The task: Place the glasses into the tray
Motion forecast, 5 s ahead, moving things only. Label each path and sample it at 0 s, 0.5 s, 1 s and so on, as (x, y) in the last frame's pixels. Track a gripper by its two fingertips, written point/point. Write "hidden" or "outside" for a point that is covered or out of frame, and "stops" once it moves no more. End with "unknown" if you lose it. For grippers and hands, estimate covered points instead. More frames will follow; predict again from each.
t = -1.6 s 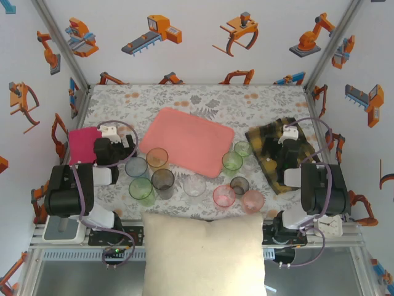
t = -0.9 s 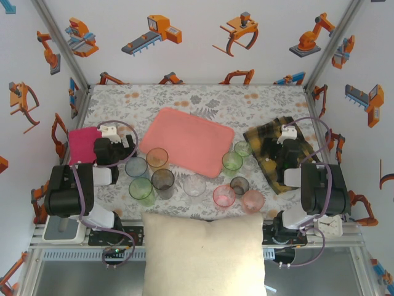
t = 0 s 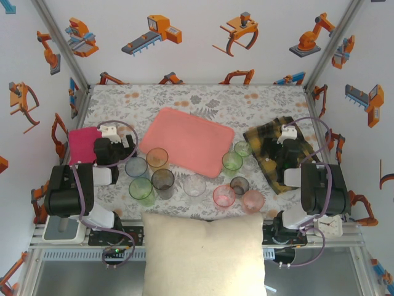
robot's left gripper: (112, 140)/(132, 138) (112, 139)/(132, 137) (105, 130)/(126, 127) (98, 112)/(120, 109) (109, 115)/(131, 119) (128, 125)/(146, 136) (141, 119)/(158, 129) (152, 125)/(166, 137) (156, 135)/(166, 145) (157, 143)/(164, 151) (160, 145)/(164, 150)
robot's right gripper: (267, 139)/(288, 141) (268, 139)/(288, 141) (272, 133)/(293, 137) (280, 124)/(303, 130) (278, 119)/(297, 130) (280, 134)/(299, 145) (281, 141)/(296, 151) (264, 137)/(280, 142) stops

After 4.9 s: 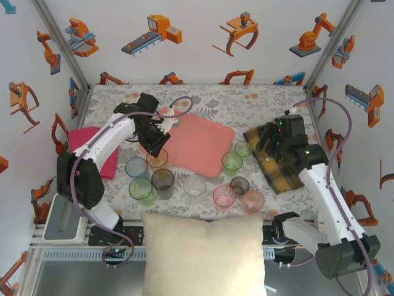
tall amber glass: (158, 160) (159, 159) (159, 158) (160, 150) (161, 126) (164, 105) stops
robot's left gripper: (160, 144)/(164, 149) (161, 145)/(163, 147) (161, 145)/(162, 146) (161, 136)/(162, 137) (159, 106)/(161, 107) (162, 88)/(163, 89) (163, 91)/(164, 92) (163, 92)/(164, 93) (162, 91)/(165, 93) (161, 89)/(166, 93) (157, 89)/(167, 95)

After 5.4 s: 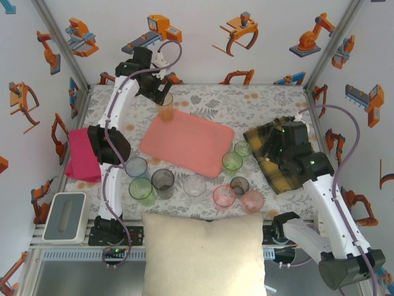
robot's left gripper: (151, 86)/(166, 95) (141, 75)/(159, 86) (141, 97)/(158, 108) (137, 132)/(151, 144) (137, 149)/(150, 160) (137, 151)/(149, 162) (135, 151)/(147, 162) (135, 153)/(145, 164) (134, 150)/(144, 159) (138, 149)/(145, 156) (141, 150)/(144, 153)

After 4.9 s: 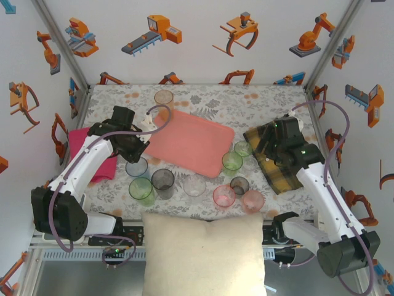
tall blue glass: (139, 170) (142, 168) (142, 164) (147, 147) (152, 130) (155, 120) stops
robot's left gripper: (140, 149)/(144, 153) (142, 151)/(143, 153) (141, 146)/(142, 147) (142, 123)/(143, 124) (149, 105)/(151, 106) (151, 104)/(153, 105) stops
robot's right gripper: (265, 140)/(280, 146) (266, 141)/(281, 148) (266, 141)/(281, 148) (266, 141)/(281, 148) (268, 143)/(283, 150) (270, 145)/(285, 152) stops

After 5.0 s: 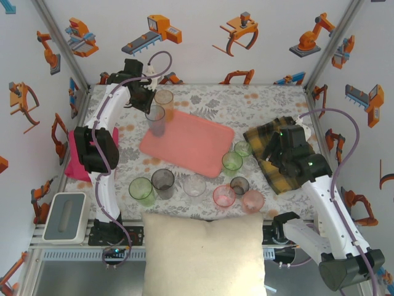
tall green glass: (142, 192) (142, 192) (142, 192) (142, 192) (142, 192) (142, 192) (142, 192) (142, 191) (141, 190) (140, 188) (137, 181)
robot's left gripper: (150, 103)/(154, 105) (148, 101)/(155, 104) (141, 94)/(155, 102) (133, 105)/(148, 118) (139, 158)/(148, 169) (139, 165)/(147, 176) (139, 171)/(145, 179) (140, 170)/(144, 176) (140, 169)/(144, 174) (141, 170)/(142, 172) (139, 166)/(140, 168)

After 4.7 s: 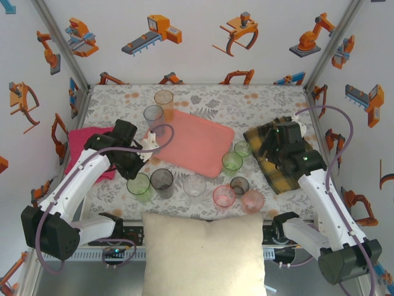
tall green glass: (140, 187) (135, 178) (131, 169) (138, 145) (143, 135) stops
robot's left gripper: (140, 169)/(142, 171) (137, 165)/(138, 167) (130, 152)/(131, 153) (137, 126)/(138, 127) (141, 118)/(142, 119) (142, 118)/(144, 120) (143, 119)/(145, 120) (143, 120)/(144, 121) (142, 120)/(144, 122) (140, 118)/(145, 122) (136, 112)/(146, 119)

